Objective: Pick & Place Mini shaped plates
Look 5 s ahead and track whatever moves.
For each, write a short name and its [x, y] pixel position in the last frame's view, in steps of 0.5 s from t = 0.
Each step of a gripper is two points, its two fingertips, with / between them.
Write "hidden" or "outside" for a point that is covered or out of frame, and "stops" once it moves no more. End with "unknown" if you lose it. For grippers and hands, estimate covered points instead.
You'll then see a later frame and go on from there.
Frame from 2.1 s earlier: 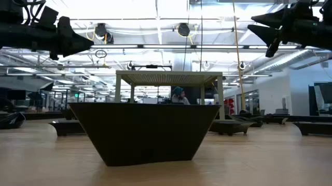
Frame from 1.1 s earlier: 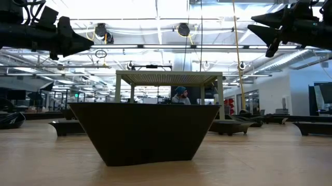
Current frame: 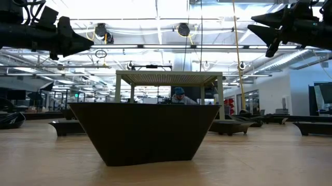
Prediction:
small black footed plate: [274, 120] [274, 120] [274, 120] [274, 120] [274, 120] [274, 120] [274, 120] [273, 120] [274, 120] [270, 111] [238, 77]
robot's right gripper: [250, 29]/[247, 36] [250, 29]/[247, 35] [256, 14]/[252, 23] [255, 17]/[252, 25] [240, 36]/[241, 42] [258, 91]/[262, 93] [265, 113]/[271, 113] [267, 123]/[273, 121] [271, 125]/[273, 124] [267, 116]/[267, 116] [247, 74]/[247, 74]

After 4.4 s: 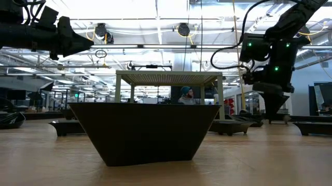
small black footed plate: [276, 118] [245, 84] [213, 49] [195, 69] [195, 69] hidden hidden hidden hidden hidden hidden
robot's right gripper: [269, 118]/[269, 118] [255, 88]/[255, 88] [206, 46]/[206, 46] [192, 68]/[192, 68] [192, 70]/[192, 70] [191, 69]/[192, 68] [213, 47]/[216, 50] [241, 90]/[248, 95] [235, 101]/[242, 107] [239, 124]/[246, 128] [246, 131]/[246, 131]

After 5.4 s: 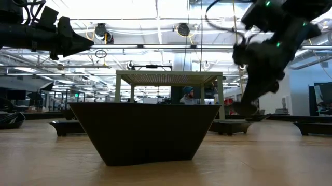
black leaf-shaped dish: [243, 108] [225, 42] [187, 50] [176, 63] [169, 72] hidden hidden hidden hidden hidden hidden
robot's right gripper: [243, 104]/[243, 104] [228, 34]/[228, 34] [187, 48]/[187, 48] [169, 60]/[169, 60] [172, 72]/[172, 72] [171, 70]/[173, 71] [201, 49]/[204, 50] [239, 78]/[245, 77] [262, 108]/[271, 108] [263, 117]/[271, 120] [267, 118]/[268, 118]

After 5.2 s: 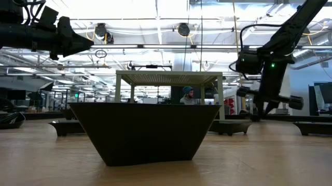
black boat-shaped dish: [253, 117] [237, 71] [214, 21] [189, 26] [180, 47] [171, 67] [171, 67] hidden hidden hidden hidden
robot's right gripper: [261, 117]/[261, 117] [237, 70]/[237, 70] [216, 23]/[216, 23] [190, 28]/[190, 28] [176, 49]/[176, 49] [173, 66]/[173, 66] [174, 66]/[174, 66] [173, 67]/[174, 67] [175, 58]/[177, 59] [210, 57]/[211, 60] [276, 86]/[277, 92]

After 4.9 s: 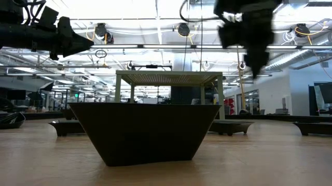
black rectangular footed plate: [317, 129] [317, 129] [317, 129] [276, 103] [235, 77] [193, 52] [191, 66] [194, 68] [194, 67] hidden hidden
robot's right gripper: [255, 74]/[256, 81] [319, 122]/[320, 127] [327, 134]/[327, 137] [323, 118]/[323, 118] [223, 54]/[223, 54] [198, 55]/[198, 55] [195, 67]/[195, 67] [201, 71]/[201, 71] [199, 69]/[199, 69] stops

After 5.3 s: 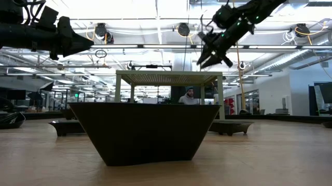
robot's right gripper: [197, 63]/[201, 66] [231, 46]/[235, 52] [296, 74]/[297, 76] [331, 112]/outside [323, 122]/[330, 122] [326, 120]/outside [331, 116]/outside [312, 101]/[319, 100] [327, 109]/outside outside outside

